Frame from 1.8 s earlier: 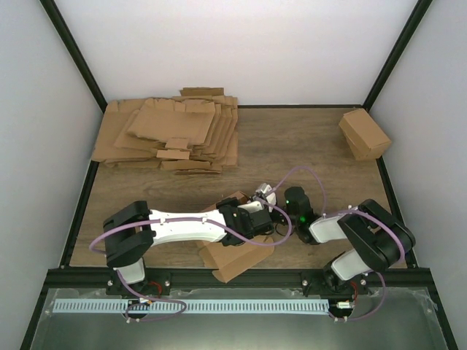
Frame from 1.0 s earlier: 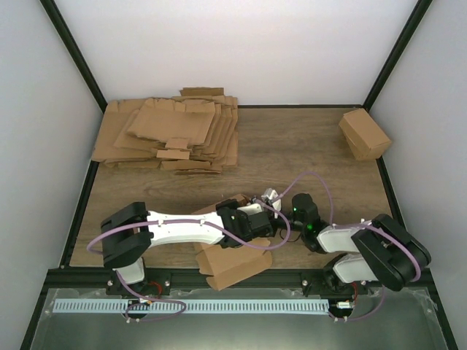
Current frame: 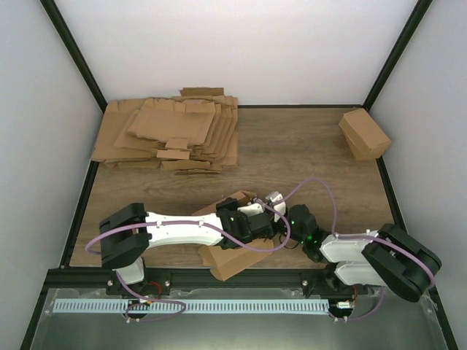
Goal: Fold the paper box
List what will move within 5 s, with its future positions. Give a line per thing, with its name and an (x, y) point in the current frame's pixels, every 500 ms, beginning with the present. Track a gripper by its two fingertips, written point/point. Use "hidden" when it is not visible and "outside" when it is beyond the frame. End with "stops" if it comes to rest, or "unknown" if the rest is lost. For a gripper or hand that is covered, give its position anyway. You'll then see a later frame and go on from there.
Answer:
brown cardboard box blank: (232, 233) (232, 233) (230, 235) (230, 238) (233, 238) (234, 236) (233, 233) (233, 234) (235, 238) (234, 243) (234, 248)
robot's left gripper: (229, 199)/(230, 199) (229, 199)/(230, 199) (229, 200)/(230, 201) (229, 201)/(229, 202) (229, 202)/(229, 202) (228, 201)/(228, 201) (226, 197)/(226, 198) (227, 199)/(227, 199) (230, 204)/(230, 205) (229, 209)/(231, 212) (231, 212)/(231, 213)
robot's right gripper: (245, 219)/(260, 206) (257, 205)/(262, 202) (260, 212)/(261, 211) (255, 213)/(255, 213) (254, 211)/(256, 210) (255, 206)/(257, 205) (252, 203)/(254, 202) (251, 206)/(253, 206) (254, 214)/(254, 214) (251, 219)/(252, 218) (254, 218)/(255, 218)

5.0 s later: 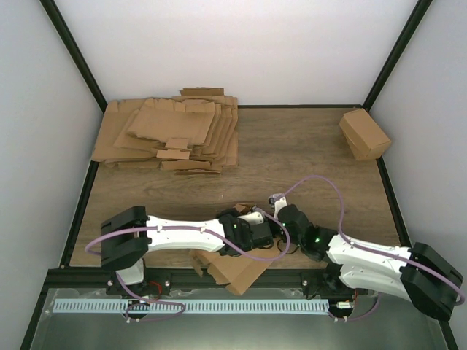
brown cardboard box blank: (234, 248) (233, 249) (228, 251) (225, 249) (224, 236) (221, 227) (222, 220) (224, 225) (225, 231) (229, 235) (230, 238)
robot's left gripper: (231, 212)/(231, 212) (230, 212)/(230, 214) (229, 213)/(235, 230) (226, 178)/(248, 195) (204, 186)/(223, 191) (197, 197)/(209, 198) (199, 195)/(209, 195) (199, 195)/(208, 194) (202, 202)/(212, 201) (205, 207)/(212, 207) (211, 206)/(217, 206)
robot's right gripper: (255, 218)/(255, 218) (256, 218)/(257, 218) (254, 218)/(254, 218) (253, 212)/(253, 212) (244, 200)/(244, 200) (224, 183)/(224, 183) (220, 179)/(220, 179) (217, 183)/(218, 183) (227, 192)/(228, 191) (229, 197)/(234, 192) (233, 200)/(236, 197)

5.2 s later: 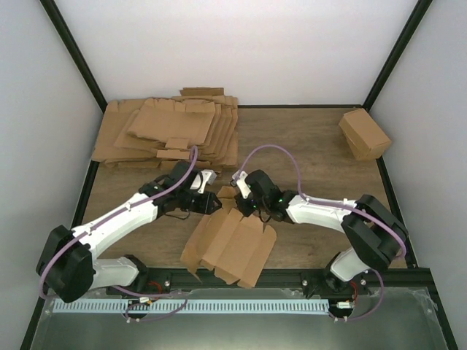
brown cardboard box blank: (229, 239) (236, 243) (249, 249) (252, 253) (248, 258) (240, 263) (236, 266) (235, 268) (233, 263) (233, 253) (237, 240)
robot's left gripper: (215, 204)/(221, 205) (225, 209)/(232, 212) (235, 211)/(241, 215) (240, 215)/(246, 219) (245, 216)/(251, 219) (246, 220)/(252, 224) (245, 221)/(251, 225) (244, 223)/(250, 226) (239, 218)/(250, 224) (217, 210)/(233, 222) (216, 208)/(227, 218)
robot's right gripper: (235, 197)/(236, 197) (245, 201)/(245, 201) (253, 210)/(253, 210) (256, 217)/(257, 216) (257, 220)/(258, 220) (258, 227)/(260, 226) (258, 228)/(261, 227) (252, 228)/(261, 224) (257, 223)/(257, 223) (261, 217)/(262, 217) (269, 206)/(270, 206)

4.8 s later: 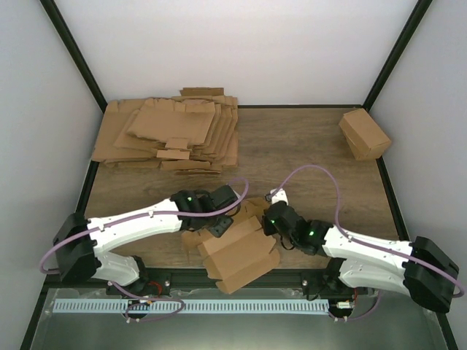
brown cardboard box blank: (234, 245) (241, 230) (242, 200) (241, 195) (241, 191) (239, 193) (241, 194) (243, 195) (243, 196) (243, 197) (244, 200)
robot's left gripper: (214, 213)/(226, 224) (223, 197)/(226, 200) (218, 169)/(219, 169) (221, 164)/(221, 165) (221, 170)/(221, 170) (222, 173)/(222, 173) stops
robot's right gripper: (265, 211)/(266, 211) (272, 195)/(273, 195) (262, 170)/(262, 170) (254, 164)/(255, 164) (258, 169)/(258, 169) (250, 179)/(255, 178) (255, 177)/(261, 175) (268, 166)/(273, 164) (264, 150)/(268, 150) (252, 163)/(252, 161) (251, 176)/(253, 172)

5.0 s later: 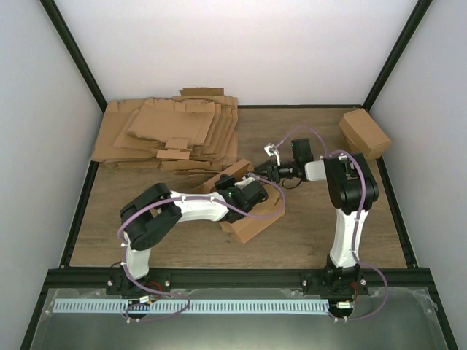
robot's left gripper: (223, 175)/(223, 176) (223, 175)/(223, 176) (224, 175)/(224, 175) (228, 176)/(229, 176) (233, 183)/(233, 183) (234, 183)/(234, 183) (235, 182)/(235, 182) (237, 180)/(237, 180) (243, 183)/(243, 184) (248, 185)/(248, 186) (250, 188)/(250, 188)
robot's right gripper: (250, 176)/(253, 172) (248, 177)/(254, 170) (251, 174)/(258, 168) (254, 177)/(262, 171) (258, 181)/(268, 176) (260, 182)/(271, 176) (258, 183)/(269, 178) (255, 180)/(266, 176) (258, 181)/(270, 177) (262, 184)/(275, 180) (266, 186)/(279, 183)

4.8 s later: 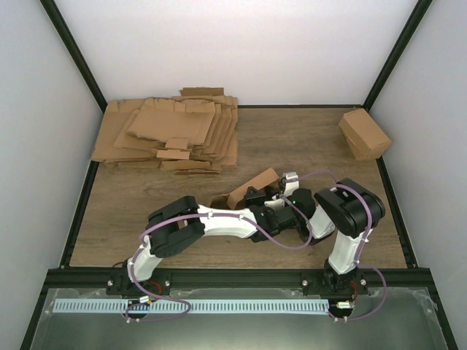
brown cardboard box blank: (253, 202) (253, 201) (254, 201) (256, 200) (260, 199) (260, 199) (260, 201) (258, 203) (252, 209) (240, 223) (235, 231)
robot's left gripper: (250, 188)/(250, 188) (250, 187)/(250, 187) (250, 187)/(250, 188) (250, 185)/(250, 187) (252, 182)/(252, 183) (249, 181)/(249, 181) (247, 182)/(247, 182) (247, 184)/(248, 190) (246, 156)/(261, 174) (233, 172)/(246, 183) (236, 188)/(244, 193)
robot's right gripper: (265, 186)/(278, 183) (267, 185)/(278, 183) (269, 185)/(276, 184) (269, 186)/(275, 184) (267, 184)/(279, 181) (269, 176)/(279, 174) (267, 174)/(276, 172) (265, 176)/(268, 175) (265, 179)/(266, 178) (249, 193)/(250, 192) (246, 202)/(251, 199)

